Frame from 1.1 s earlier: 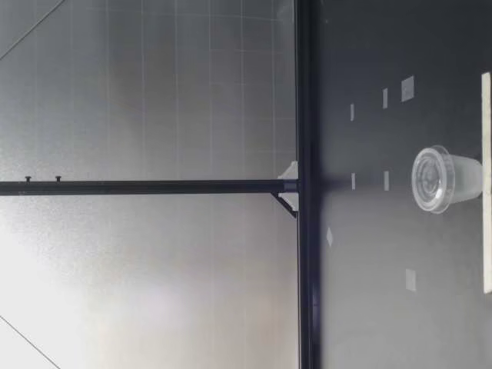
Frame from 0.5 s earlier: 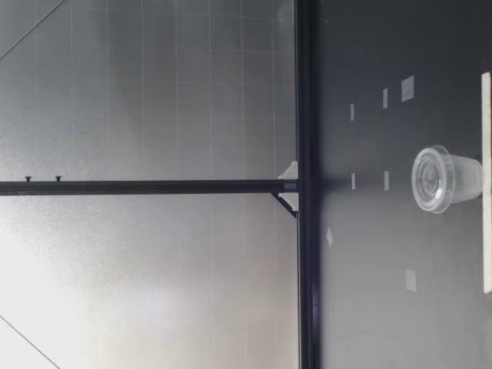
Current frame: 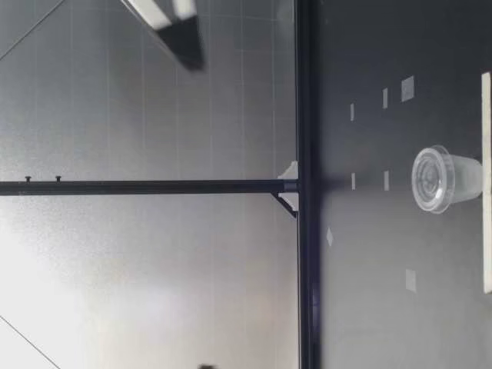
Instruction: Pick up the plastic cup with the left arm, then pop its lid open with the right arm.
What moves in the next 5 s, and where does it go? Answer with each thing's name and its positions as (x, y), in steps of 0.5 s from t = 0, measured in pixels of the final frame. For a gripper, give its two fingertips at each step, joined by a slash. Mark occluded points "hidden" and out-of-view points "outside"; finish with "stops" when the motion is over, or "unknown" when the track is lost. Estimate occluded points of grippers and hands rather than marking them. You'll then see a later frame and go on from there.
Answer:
translucent plastic cup: (449, 179) (449, 179) (449, 179) (449, 179) (449, 179) (449, 179) (449, 179) (448, 178) (449, 177) (424, 180) (355, 187)
clear plastic lid: (433, 179) (433, 179) (433, 179) (433, 179) (433, 179) (433, 179) (433, 179) (432, 178) (438, 170) (419, 164) (349, 173)
left gripper: (212, 367)/(204, 367) (299, 341)/(287, 333) (386, 291)/(363, 279) (439, 254)/(411, 248) (465, 227)/(433, 226) (471, 211)/(435, 214) (477, 196)/(437, 202) (485, 186)/(440, 194) (486, 179)/(440, 190) (459, 181)/(418, 191) (389, 186)/(357, 196)
right gripper: (198, 69)/(193, 68) (283, 136)/(278, 135) (346, 154)/(340, 155) (385, 159)/(378, 160) (397, 165)/(391, 165) (407, 163)/(401, 164) (418, 161)/(412, 162) (426, 166)/(420, 167) (436, 161)/(429, 162) (414, 150)/(417, 153) (341, 140)/(368, 143)

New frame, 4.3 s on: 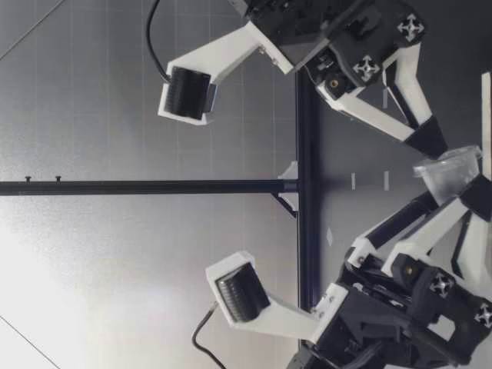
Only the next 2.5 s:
translucent plastic cup: (451, 178) (383, 185) (314, 191) (245, 198) (244, 204) (244, 209)
clear plastic lid: (447, 160) (377, 169) (306, 178) (236, 188) (281, 238) (317, 278)
left gripper: (487, 179)/(442, 189) (417, 184)/(381, 194) (348, 189)/(320, 199) (278, 194)/(259, 204) (280, 194)/(262, 205) (281, 194)/(264, 206)
right gripper: (444, 155)/(437, 157) (371, 144)/(388, 147) (297, 134)/(339, 137) (224, 123)/(290, 127) (108, 127)/(134, 127) (15, 131)/(8, 128)

